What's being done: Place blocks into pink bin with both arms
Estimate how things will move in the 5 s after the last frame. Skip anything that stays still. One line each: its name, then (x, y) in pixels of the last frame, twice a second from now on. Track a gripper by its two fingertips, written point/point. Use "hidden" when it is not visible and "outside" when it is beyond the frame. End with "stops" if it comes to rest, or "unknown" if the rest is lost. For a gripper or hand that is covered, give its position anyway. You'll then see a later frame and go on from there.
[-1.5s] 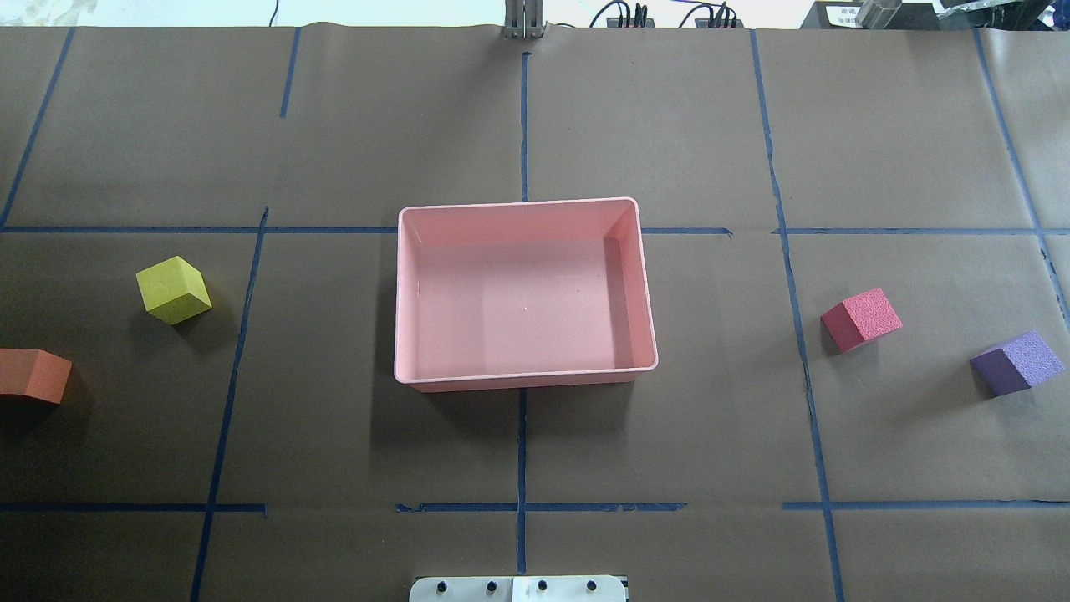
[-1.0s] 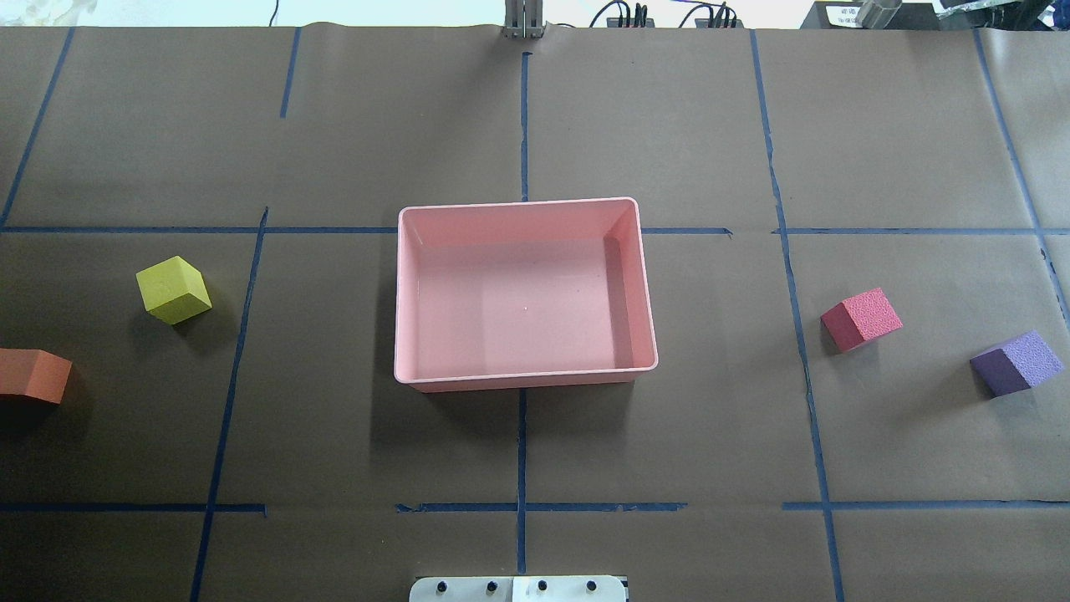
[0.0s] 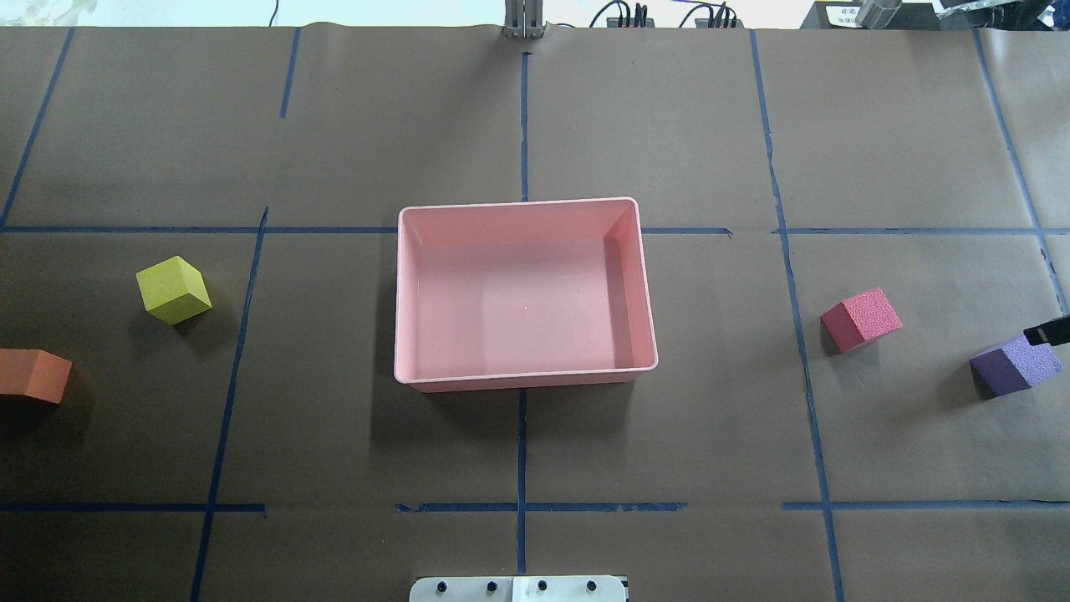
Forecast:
purple block: (1016, 363) (1016, 361) (1015, 360) (987, 338) (878, 294) (715, 281) (604, 291) (567, 294) stops
robot's left gripper: outside outside outside outside outside outside outside outside outside/(32, 257) (95, 293)/(157, 273) (132, 315)/(192, 293)
robot's right gripper: (1031, 337)/outside (1012, 361)/(1063, 340) (997, 373)/(1041, 354) (975, 357)/(1006, 343) (863, 295)/(902, 289) (654, 272)/(698, 273) (529, 265)/(591, 273) (539, 251)/(608, 260) (643, 219)/(711, 219) (758, 179)/(823, 168) (824, 174)/(886, 157)

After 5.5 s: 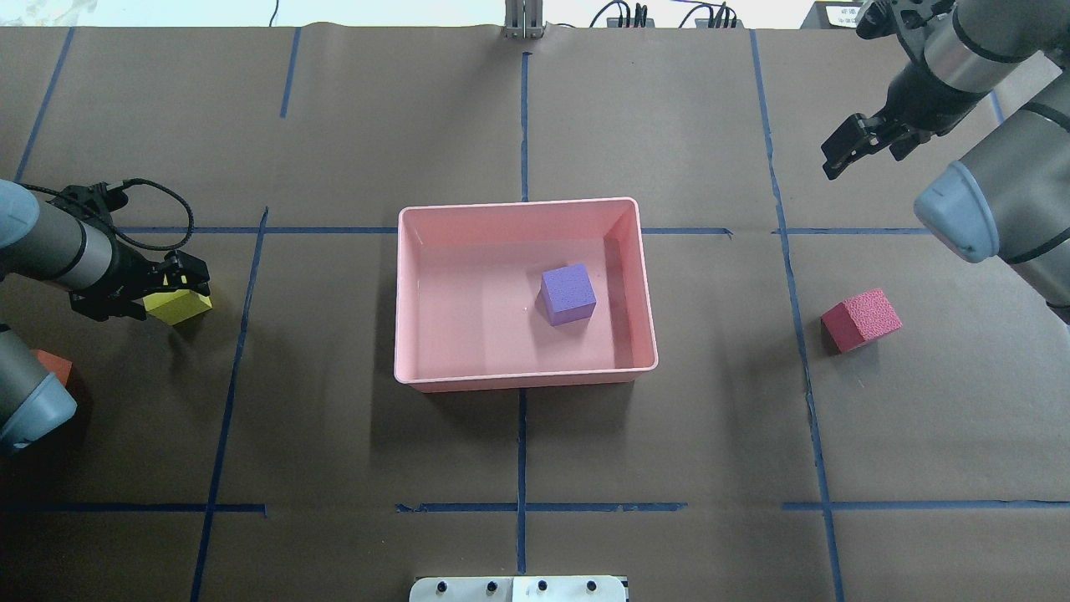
yellow block: (174, 289) (172, 291) (191, 266) (296, 211) (411, 250) (497, 304) (508, 298) stops
red block: (861, 319) (861, 319) (861, 319) (861, 319) (861, 319) (861, 319) (861, 319) (861, 320) (859, 321) (818, 293) (776, 264)
robot's left gripper: (143, 311)/(202, 290) (151, 316)/(203, 297) (186, 287)/(221, 275) (286, 224)/(326, 210) (385, 266)/(436, 255) (392, 287)/(465, 275) (391, 288)/(464, 276) (388, 289)/(462, 277) (387, 289)/(460, 277) (368, 289)/(442, 281) (258, 249)/(331, 262)
robot's right gripper: (829, 174)/(890, 157) (832, 177)/(894, 159) (849, 193)/(910, 175) (900, 236)/(962, 215) (910, 254)/(972, 232) (872, 286)/(930, 262) (837, 316)/(892, 293) (838, 329)/(892, 307) (833, 337)/(880, 318) (814, 321)/(850, 308) (747, 274)/(786, 267)

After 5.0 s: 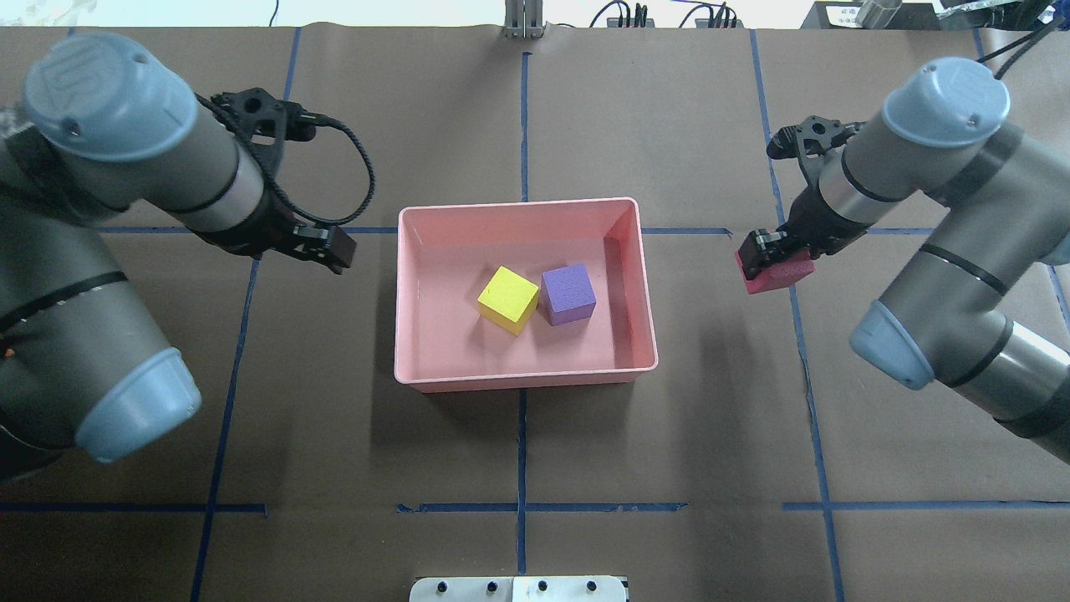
red block: (776, 264) (686, 255) (599, 313) (596, 336) (608, 336) stops
orange block: hidden (30, 375) (30, 375) (30, 375) (30, 375) (30, 375) (30, 375) (30, 375) (32, 373) (56, 351) (117, 289)
robot's left gripper: (258, 249)/(331, 262) (82, 208)/(149, 238) outside/(29, 263) outside outside outside/(5, 343) outside/(32, 374) outside/(41, 390) outside/(50, 388) (26, 366)/(67, 370) (103, 294)/(146, 299)
robot's right gripper: (747, 274)/(786, 267) (648, 247)/(693, 248) (560, 310)/(611, 318) (565, 346)/(635, 353) (592, 347)/(666, 349) (600, 348)/(673, 351) (605, 349)/(678, 351) (607, 348)/(680, 350) (607, 347)/(680, 349) (608, 344)/(682, 346) (627, 323)/(702, 323)

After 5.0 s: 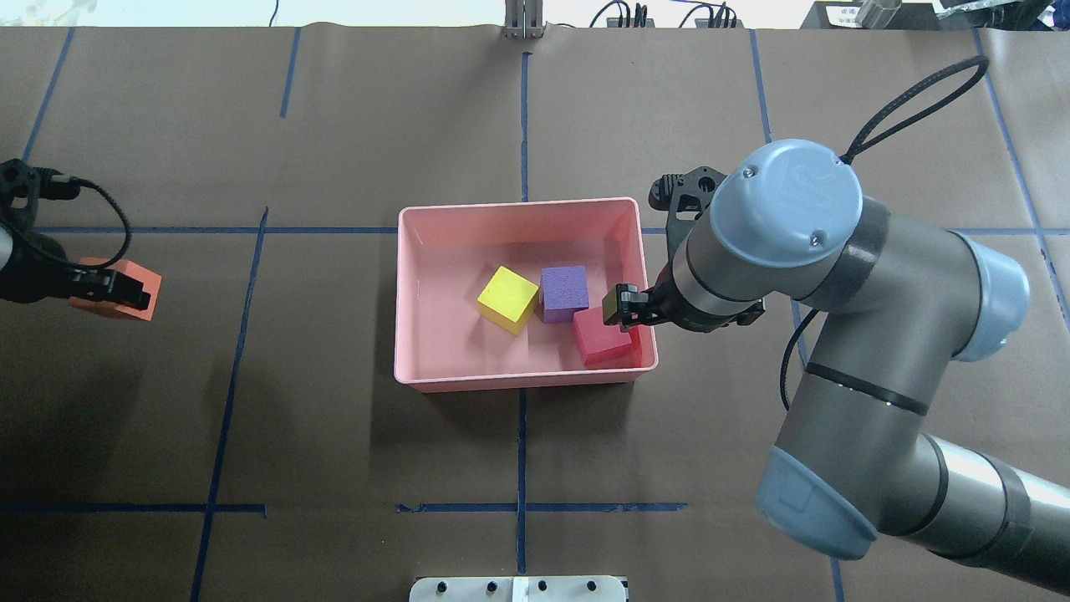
orange block: (117, 289) (241, 242) (411, 299) (450, 319) (489, 339) (502, 346) stops
robot's left gripper: (103, 294)/(146, 299) (226, 252)/(275, 256) (375, 296)/(427, 295) (354, 290)/(428, 291) (204, 235)/(275, 254) outside/(53, 212) outside outside outside outside outside
robot's right gripper: (627, 323)/(702, 323) (713, 287)/(784, 275) (834, 262)/(902, 240) (899, 260)/(966, 236) (1053, 272)/outside outside outside stops

